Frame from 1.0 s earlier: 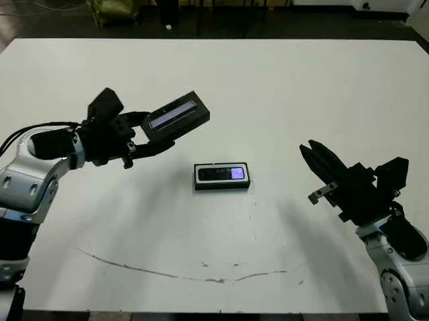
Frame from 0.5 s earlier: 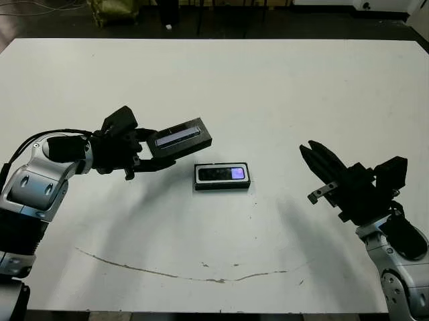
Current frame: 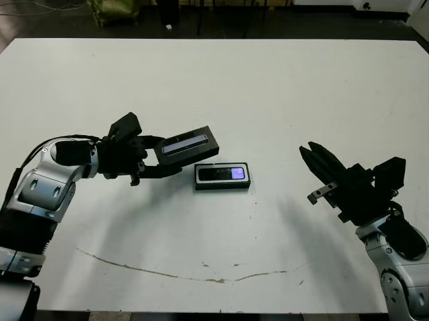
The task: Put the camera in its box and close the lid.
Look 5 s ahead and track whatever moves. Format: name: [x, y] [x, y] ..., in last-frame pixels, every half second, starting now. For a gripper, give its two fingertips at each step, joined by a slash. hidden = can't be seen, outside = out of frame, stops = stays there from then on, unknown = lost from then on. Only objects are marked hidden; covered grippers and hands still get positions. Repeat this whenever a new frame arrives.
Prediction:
black box lid with label: [186, 147] [188, 156] [195, 163] [203, 167] [207, 169] [210, 169] [219, 171] [225, 172] stops
left gripper: [174, 142]/[182, 169] [176, 149]/[182, 177] [183, 156]/[188, 182] [191, 160]/[196, 187] [195, 163]/[200, 190] [198, 164]/[202, 191] [206, 163]/[209, 192] [211, 162]/[213, 192] [213, 163]/[214, 192] [213, 162]/[214, 194] [214, 161]/[214, 199]

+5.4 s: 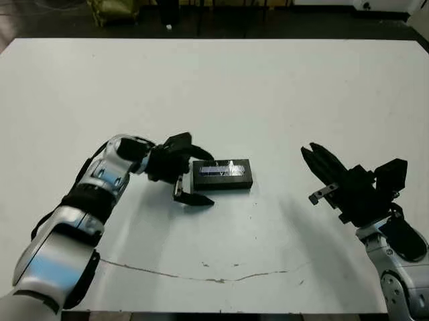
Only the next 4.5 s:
left gripper: [214, 159]/[214, 203] [203, 140]/[214, 175] [192, 121]/[214, 146] [192, 116]/[216, 133] [207, 133]/[223, 144] [222, 150]/[229, 154] [225, 155]/[230, 157] [209, 140]/[215, 143] [164, 115]/[171, 116] [106, 105]/[113, 105]
right gripper: [302, 147]/[310, 143] [301, 148]/[310, 143] [300, 148]/[309, 144] [300, 148]/[308, 143] [300, 147]/[309, 142] [300, 146]/[309, 141] [300, 147]/[308, 143] [302, 147]/[311, 142] [309, 137]/[319, 133] [319, 119]/[329, 115]

